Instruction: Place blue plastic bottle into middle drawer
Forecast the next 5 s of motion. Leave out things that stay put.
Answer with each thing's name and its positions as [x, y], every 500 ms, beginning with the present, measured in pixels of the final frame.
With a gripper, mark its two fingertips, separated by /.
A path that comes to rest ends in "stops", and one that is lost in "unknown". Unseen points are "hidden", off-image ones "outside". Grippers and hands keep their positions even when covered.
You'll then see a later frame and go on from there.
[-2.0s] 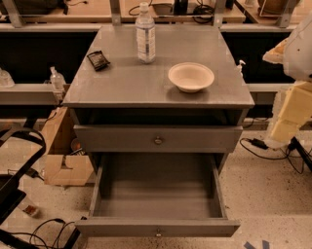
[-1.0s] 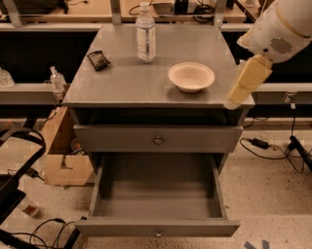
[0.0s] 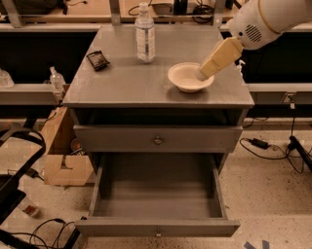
clear plastic water bottle: [146, 35] [146, 35] [146, 35] [146, 35] [146, 35] [146, 35] [146, 35] [147, 34] [148, 31] [149, 29] [148, 28]
robot gripper with yellow fingers: [198, 77]/[203, 67] [194, 75]/[199, 64] [182, 68]/[187, 58] [165, 48]/[170, 42] [156, 37]/[160, 32] [153, 38]/[158, 32] [140, 43]/[144, 36] [137, 40]/[143, 34] [137, 30]/[149, 25] [138, 27]/[150, 23] [137, 26]/[148, 21]

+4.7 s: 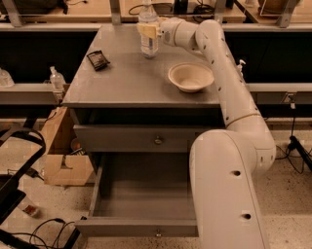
clear plastic water bottle: [149, 29] [148, 27] [156, 18] [166, 14] [175, 28] [180, 54] [179, 74] [172, 98] [169, 126] [165, 145] [151, 154]
robot gripper with yellow fingers: [138, 27]/[150, 23] [137, 25]/[147, 21] [143, 14]/[154, 10] [153, 10]/[163, 4] [160, 28]/[171, 16] [166, 56]/[176, 42] [165, 77]/[175, 63] [160, 101]/[170, 87] [160, 132]/[170, 114] [157, 153]/[167, 132] [143, 161]/[152, 141]

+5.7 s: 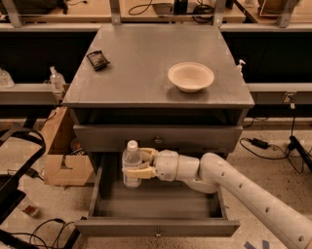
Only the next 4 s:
clear plastic water bottle: [132, 166] [132, 173] [133, 179] [132, 185] [127, 188] [123, 190] stops
robot gripper with yellow fingers: [123, 171]/[132, 152] [124, 178]/[131, 159] [125, 185]/[131, 166] [124, 191]/[129, 172] [119, 194]/[125, 176] [115, 195]/[121, 178] [113, 196]/[120, 178] [112, 196]/[121, 174] [111, 196]/[121, 171]

